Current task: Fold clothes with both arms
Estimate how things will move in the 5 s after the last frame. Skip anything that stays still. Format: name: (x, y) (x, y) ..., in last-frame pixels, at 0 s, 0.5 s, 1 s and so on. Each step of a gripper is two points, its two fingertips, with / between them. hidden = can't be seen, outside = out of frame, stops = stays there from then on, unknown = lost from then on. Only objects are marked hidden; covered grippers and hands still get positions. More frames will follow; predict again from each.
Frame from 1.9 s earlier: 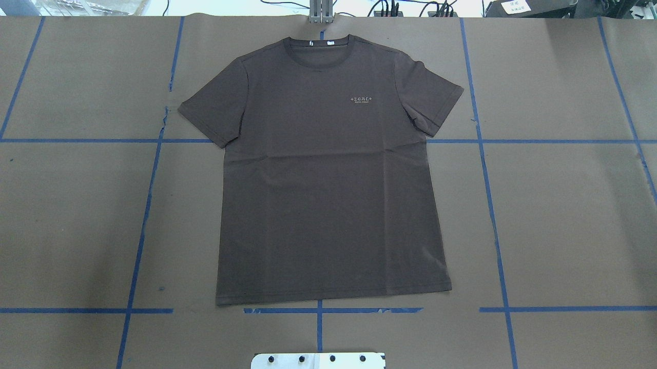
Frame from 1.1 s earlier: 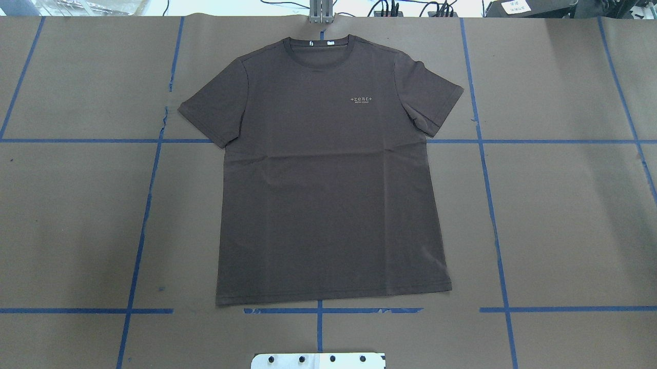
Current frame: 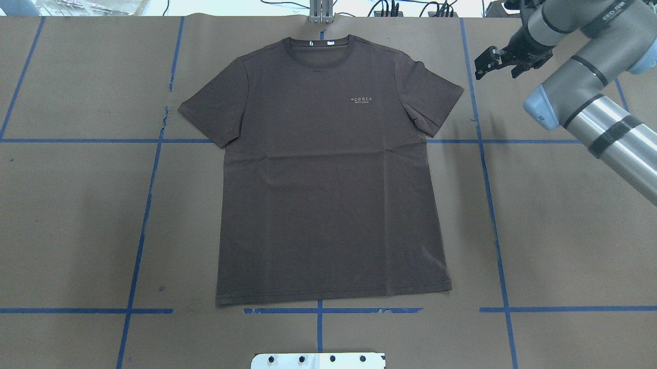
robot's right gripper: (477, 78)/(510, 76) (449, 78)/(482, 75) (445, 88)/(475, 84) (446, 90)/(471, 87) (448, 92)/(469, 90) (452, 92)/(463, 91) (446, 81)/(447, 81) (404, 60)/(405, 60) (370, 78)/(371, 78) (360, 89)/(361, 89) (355, 87)/(376, 81)

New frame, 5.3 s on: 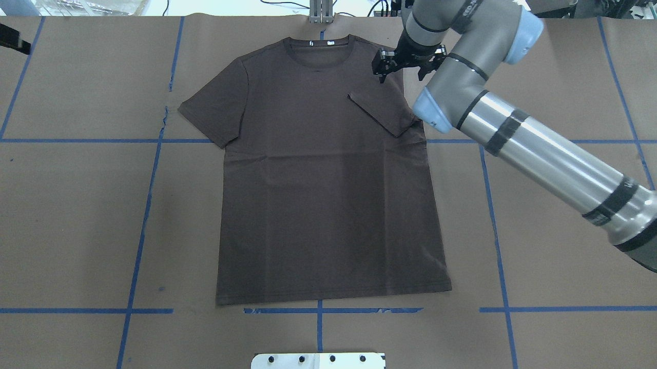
robot's left gripper: outside/(22, 49) (122, 71)/(158, 69) (162, 92)/(195, 90) (167, 100)/(199, 101) (165, 102)/(197, 103) (167, 103)/(195, 104) (168, 104)/(195, 105) (170, 106)/(196, 107) (177, 107)/(191, 107) (188, 104)/(189, 104) (232, 91)/(233, 91)
robot's right gripper: (382, 81)/(417, 79) (445, 82)/(486, 86) (445, 91)/(485, 94) stops

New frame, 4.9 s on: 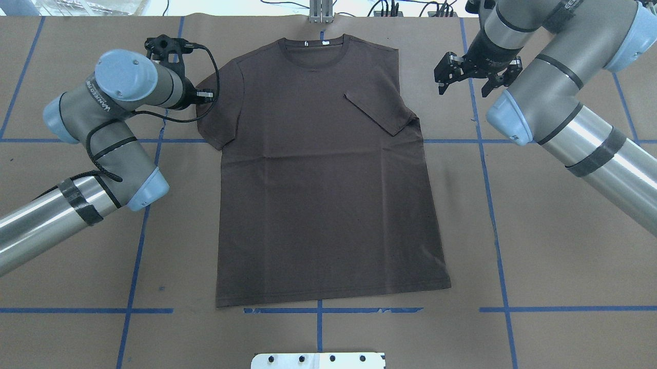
robot's left gripper: (215, 95)/(216, 95) (278, 93)/(279, 93) (289, 97)/(294, 97) (272, 110)/(305, 107) (224, 140)/(263, 138) (212, 149)/(252, 148) stops
robot's right gripper: (442, 93)/(481, 95) (442, 92)/(481, 94) (442, 92)/(481, 94) (443, 101)/(482, 103) (458, 167)/(496, 172) (453, 248)/(490, 251) (438, 269)/(476, 270) (429, 271)/(468, 273) (420, 275)/(460, 276) (426, 277)/(465, 279) (434, 279)/(457, 280)

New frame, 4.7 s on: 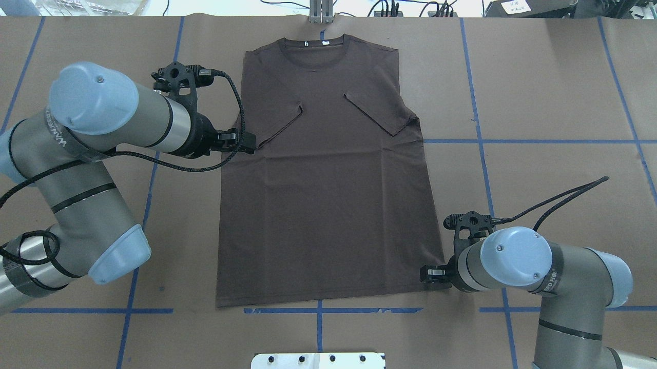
robot's left gripper: (210, 150)/(251, 149) (210, 150)/(250, 149) (210, 152)/(250, 151) (212, 217)/(252, 209) (215, 291)/(254, 274) (214, 306)/(250, 290) (212, 307)/(246, 292) (213, 307)/(242, 294) (222, 303)/(234, 297) (229, 301)/(229, 300) (222, 301)/(223, 300)
robot's right gripper: (429, 278)/(464, 279) (441, 280)/(448, 280) (441, 279)/(442, 279) (434, 273)/(435, 273) (433, 263)/(434, 263) (431, 259)/(432, 259) (430, 258)/(432, 259) (430, 259)/(431, 259) (431, 258)/(432, 258) (431, 257)/(432, 257) (438, 264)/(439, 264)

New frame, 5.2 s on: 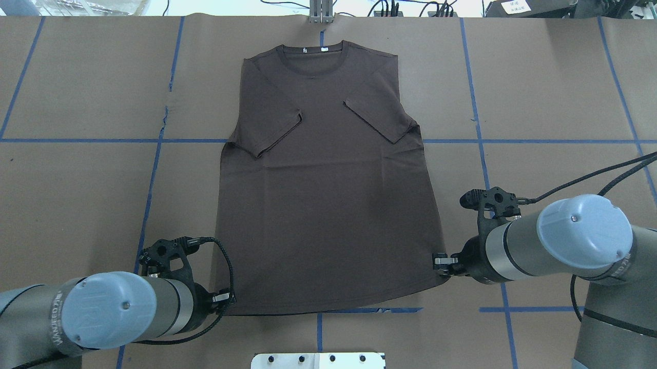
dark brown t-shirt: (326, 187) (333, 218) (332, 205) (330, 186) (328, 167) (327, 149) (327, 140) stops
robot's left gripper: (218, 304)/(219, 304) (213, 320)/(213, 320) (212, 293)/(213, 293) (212, 204)/(213, 204) (211, 141)/(212, 141) (217, 108)/(218, 108) (215, 96)/(216, 96) (221, 83)/(222, 83) (221, 77)/(221, 77) (228, 74)/(229, 74) (221, 76)/(239, 70)
robot's right gripper: (441, 273)/(443, 273) (459, 315)/(460, 316) (448, 260)/(449, 260) (435, 174)/(436, 174) (428, 124)/(429, 124) (424, 100)/(425, 100) (428, 82)/(429, 82) (419, 68)/(420, 68) (419, 66)/(420, 66) (414, 69)/(416, 69) (406, 75)/(427, 83)

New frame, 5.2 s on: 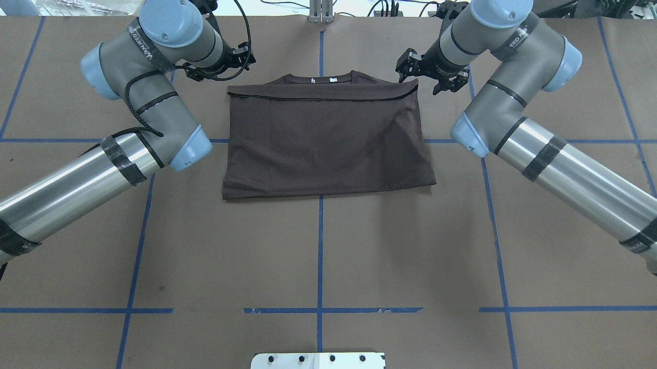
dark brown t-shirt: (326, 137) (326, 137) (326, 137) (326, 138) (326, 141) (360, 185) (393, 245) (402, 263) stops
robot's left gripper: (217, 76)/(245, 67) (216, 74)/(251, 63) (216, 75)/(251, 63) (215, 75)/(250, 64) (215, 75)/(250, 63) (218, 75)/(253, 63) (223, 90)/(258, 76) (242, 154)/(277, 138) (269, 260)/(300, 241) (270, 263)/(297, 245) (267, 251)/(293, 233)
robot's right gripper: (403, 83)/(433, 93) (416, 145)/(450, 154) (413, 172)/(445, 179) (425, 173)/(438, 176) (430, 179)/(430, 179) (447, 265)/(447, 265) outside (425, 356)/(457, 353) (409, 295)/(449, 297) (401, 285)/(441, 288) (402, 283)/(441, 286)

